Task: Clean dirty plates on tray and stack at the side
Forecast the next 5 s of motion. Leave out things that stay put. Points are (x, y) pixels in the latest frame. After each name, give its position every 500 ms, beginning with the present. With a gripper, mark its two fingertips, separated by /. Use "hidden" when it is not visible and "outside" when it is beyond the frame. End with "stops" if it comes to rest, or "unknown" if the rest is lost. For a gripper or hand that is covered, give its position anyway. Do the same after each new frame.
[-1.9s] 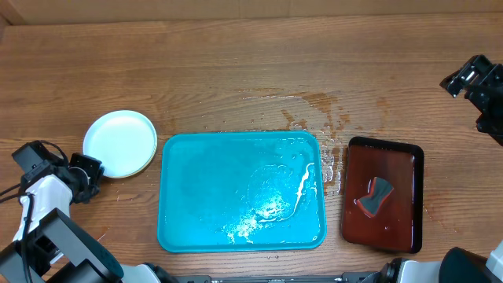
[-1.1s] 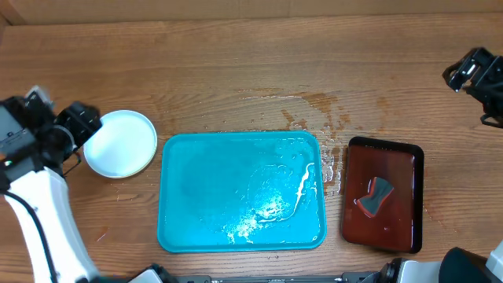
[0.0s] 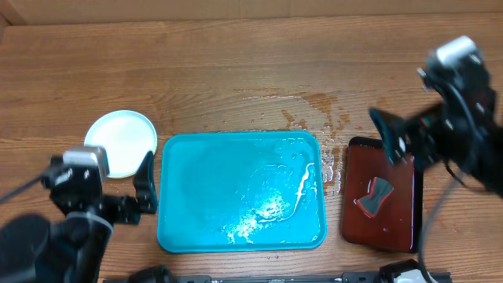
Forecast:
robot's left gripper: (92, 150)/(150, 154) (73, 185)/(147, 192) (72, 194)/(143, 197) stops
robot's right gripper: (375, 111)/(433, 83) (399, 151)/(462, 124) (399, 153)/(460, 129) (399, 154)/(461, 130) (399, 154)/(461, 130) (400, 154)/(461, 130) (400, 154)/(461, 130) (401, 154)/(463, 131) (413, 167)/(479, 143) (429, 206)/(499, 182) (371, 163)/(425, 140)

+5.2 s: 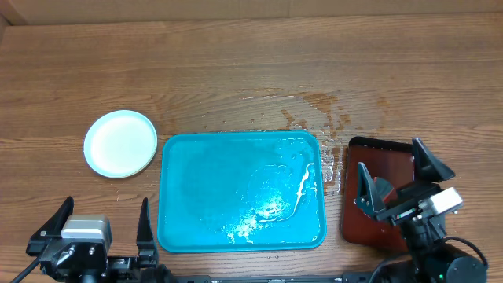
robot's left gripper: (76, 197)/(145, 199) (76, 197)/(145, 199) (76, 197)/(145, 199) (80, 201)/(148, 203) (106, 231)/(165, 233) (110, 238)/(168, 239) (94, 215)/(157, 218) (77, 140)/(154, 162) (111, 159)/(176, 173) (140, 153)/(190, 170) (152, 152)/(197, 169)
robot's right gripper: (363, 161)/(413, 139) (364, 166)/(412, 146) (369, 157)/(411, 150) (370, 158)/(408, 159) stops

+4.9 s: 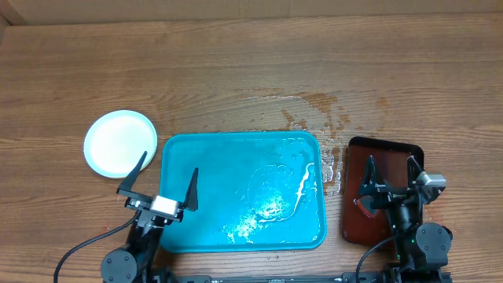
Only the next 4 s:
robot's left gripper: (149, 152)/(195, 168) (165, 157)/(207, 174) (166, 161)/(206, 177) stops

